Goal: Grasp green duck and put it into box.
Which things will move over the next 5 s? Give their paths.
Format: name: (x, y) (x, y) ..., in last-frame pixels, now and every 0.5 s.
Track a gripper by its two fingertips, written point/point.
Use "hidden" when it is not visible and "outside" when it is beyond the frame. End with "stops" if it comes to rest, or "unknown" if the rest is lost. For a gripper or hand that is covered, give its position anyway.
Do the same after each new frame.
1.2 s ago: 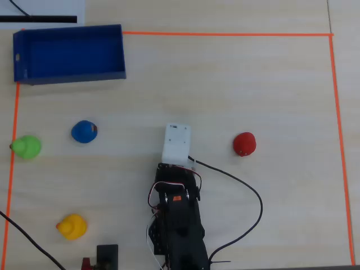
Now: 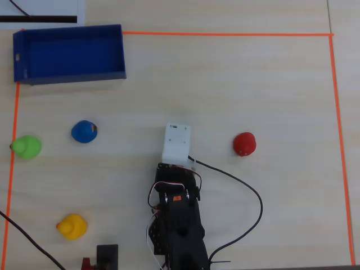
gripper: (171, 166)/(169, 166) (173, 166)/(171, 166) (170, 166)/(168, 166) (170, 149)/(154, 148) (90, 137)/(60, 143) (37, 137)/(4, 144) (24, 131)/outside (27, 138)/outside (30, 141)/(3, 143) (27, 148)/(0, 150) (26, 149)/outside

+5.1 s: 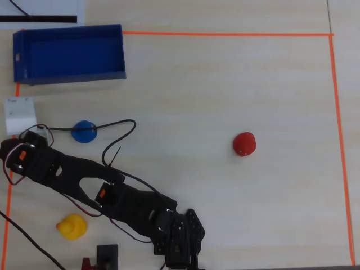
green rubber duck: hidden hidden hidden hidden (47, 75) (69, 46) (84, 50) (84, 53) (84, 56) stops
gripper: (27, 149)/outside (31, 145)/(2, 147) (32, 143)/(25, 143) (42, 134)/(36, 134) (38, 68)/(32, 66) (65, 45)/(60, 43) (83, 51)/(74, 48) (86, 40)/(81, 38) (124, 58)/(124, 58) (162, 124)/(162, 124) (167, 154)/(167, 154)

